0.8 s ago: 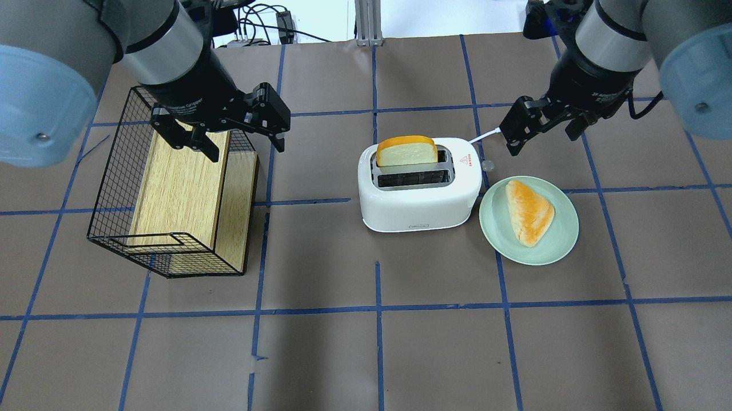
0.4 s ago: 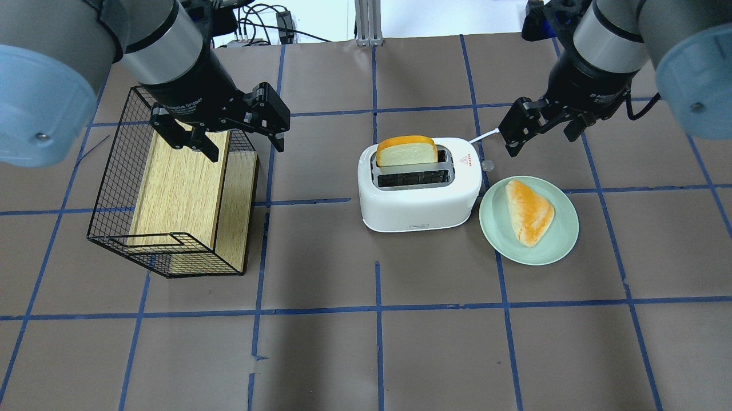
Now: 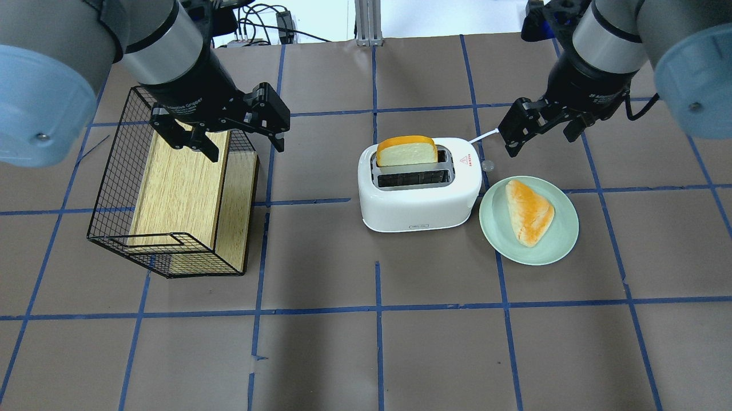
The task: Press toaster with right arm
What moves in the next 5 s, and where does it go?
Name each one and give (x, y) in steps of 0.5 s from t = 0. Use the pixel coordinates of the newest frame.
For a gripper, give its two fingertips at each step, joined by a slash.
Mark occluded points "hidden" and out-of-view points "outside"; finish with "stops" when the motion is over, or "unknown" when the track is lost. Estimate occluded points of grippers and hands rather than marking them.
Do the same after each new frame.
right gripper: (512, 154)/(570, 140) (519, 152)/(557, 128) (516, 158)/(540, 139) (511, 165)/(523, 153) (503, 170)/(509, 161) (493, 173)/(498, 165) (489, 176)/(493, 169) (487, 178)/(491, 171) stops

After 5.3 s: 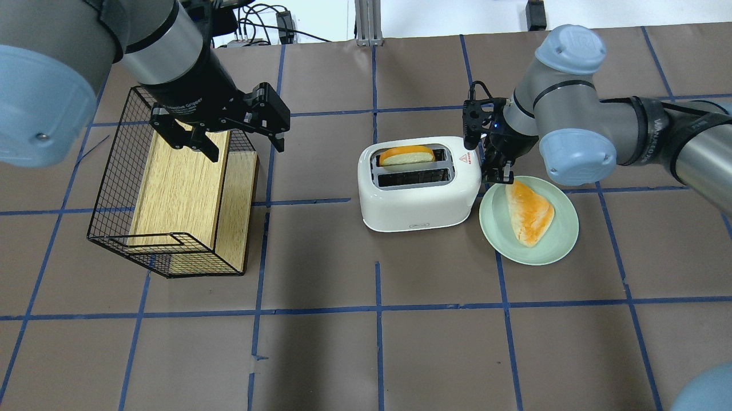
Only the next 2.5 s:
right gripper: (484, 182)/(487, 175) (484, 181)/(487, 174) (486, 179)/(489, 172) (496, 169)/(503, 159) (499, 177)/(528, 153) (513, 179)/(567, 164)

